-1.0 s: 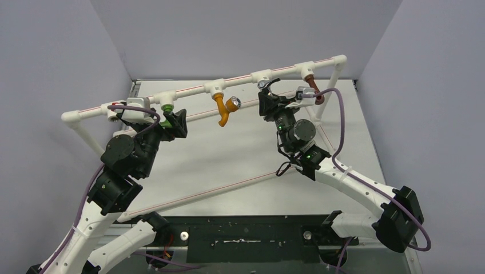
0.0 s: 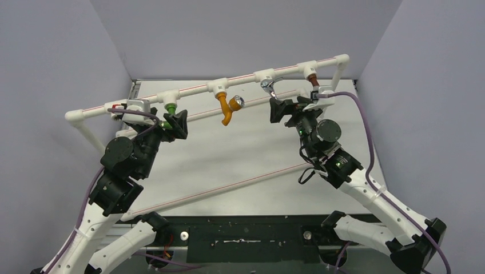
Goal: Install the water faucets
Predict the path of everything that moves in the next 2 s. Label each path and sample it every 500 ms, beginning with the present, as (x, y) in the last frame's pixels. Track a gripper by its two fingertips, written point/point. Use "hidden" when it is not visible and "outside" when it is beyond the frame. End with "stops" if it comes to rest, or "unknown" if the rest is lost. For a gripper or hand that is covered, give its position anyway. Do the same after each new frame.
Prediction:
robot's left gripper: (158, 107)/(186, 109) (161, 106)/(187, 110) (166, 107)/(192, 115) stops
robot's right gripper: (273, 99)/(298, 97) (286, 128)/(311, 124) (316, 140)/(339, 143) (320, 148)/(341, 152) (317, 140)/(338, 142)

